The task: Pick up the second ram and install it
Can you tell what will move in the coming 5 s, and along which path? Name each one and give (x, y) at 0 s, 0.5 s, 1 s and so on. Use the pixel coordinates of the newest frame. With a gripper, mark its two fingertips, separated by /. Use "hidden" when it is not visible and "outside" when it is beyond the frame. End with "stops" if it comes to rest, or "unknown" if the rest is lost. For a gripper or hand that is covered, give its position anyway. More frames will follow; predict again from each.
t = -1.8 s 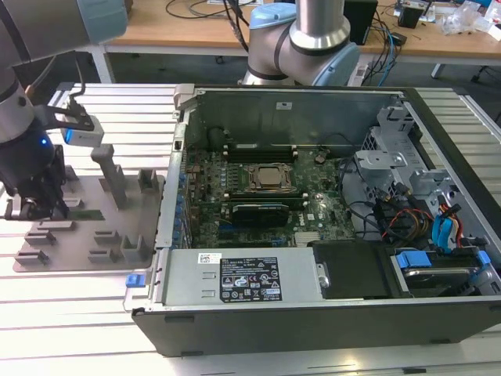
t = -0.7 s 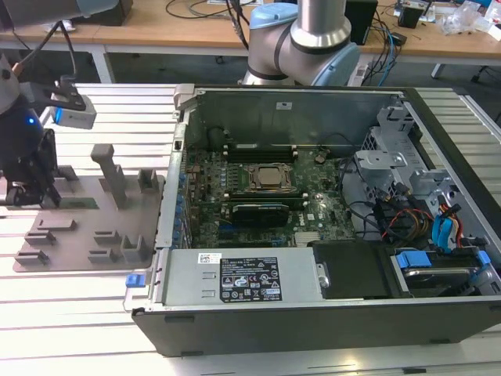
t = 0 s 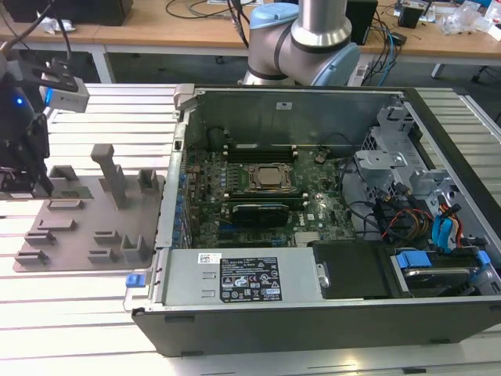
green RAM stick: (41, 193) (37, 186) (31, 178) (23, 166) (15, 154) (8, 146) (13, 144) (29, 144) (58, 143) (86, 143) (103, 143)
robot gripper: (40, 196)/(43, 191) (35, 189)/(38, 184) (29, 180)/(32, 175) (21, 168)/(24, 164) (13, 157)/(16, 152) (7, 148)/(10, 143) (13, 146)/(16, 142) (29, 146)/(32, 142) (58, 146)/(60, 141) (87, 146)/(89, 141) (104, 146)/(106, 141)

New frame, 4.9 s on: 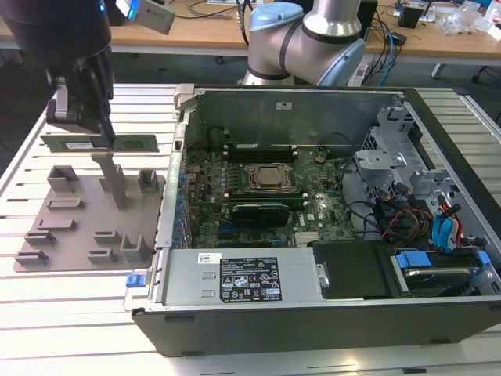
green RAM stick: (100, 143) (116, 143) (132, 143) (150, 143) (167, 143) (184, 143) (205, 143) (226, 143) (245, 144) (256, 148) (268, 151)
robot gripper: (101, 146)/(103, 141) (117, 146)/(118, 141) (133, 146)/(135, 141) (151, 146)/(152, 141) (168, 146)/(169, 141) (186, 146)/(187, 141) (208, 146)/(208, 141) (230, 146)/(230, 141) (250, 147)/(250, 142) (261, 150)/(261, 145) (273, 154)/(273, 148)

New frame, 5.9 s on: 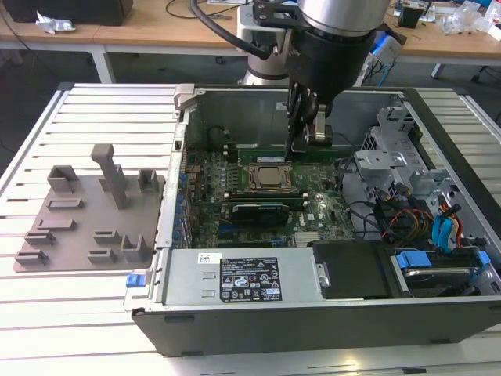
green RAM stick: (288, 157) (289, 162) (290, 166) (290, 170) (289, 171) (289, 172) (289, 172) (288, 172) (287, 176) (286, 181) (286, 183)
robot gripper: (294, 160)/(294, 154) (295, 165)/(294, 159) (295, 169)/(294, 163) (295, 172)/(294, 167) (295, 173)/(294, 168) (294, 174)/(294, 168) (294, 174)/(294, 169) (294, 174)/(294, 169) (293, 178)/(293, 173) (292, 183)/(291, 178) (291, 185)/(291, 181)

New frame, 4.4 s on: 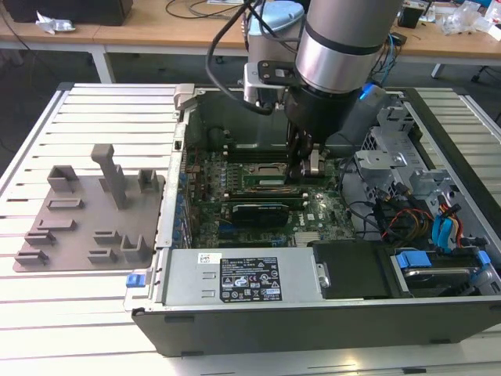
green RAM stick: (287, 181) (286, 183) (285, 185) (285, 188) (283, 184) (282, 183) (280, 185) (279, 187) (276, 187) (270, 186) (269, 186)
robot gripper: (292, 183)/(291, 178) (291, 185)/(291, 180) (291, 187)/(290, 183) (290, 190)/(290, 186) (289, 186)/(288, 182) (287, 185)/(286, 181) (286, 186)/(285, 182) (285, 188)/(284, 184) (281, 189)/(281, 184) (275, 188)/(275, 183) (273, 188)/(273, 183)

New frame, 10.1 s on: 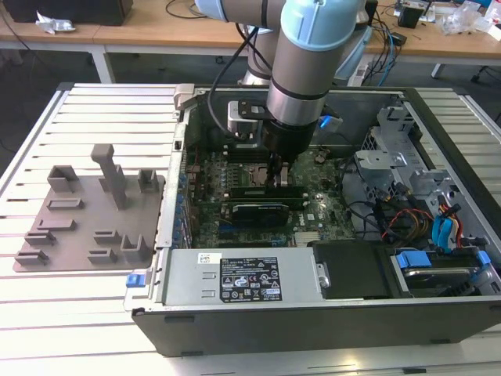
robot gripper: (271, 192)/(271, 187) (271, 192)/(271, 187) (271, 193)/(271, 188) (270, 193)/(270, 189) (270, 189)/(270, 185) (271, 185)/(271, 180) (271, 180)/(271, 176) (272, 176)/(272, 172) (284, 178)/(283, 174) (296, 182)/(295, 179) (297, 188)/(296, 185)

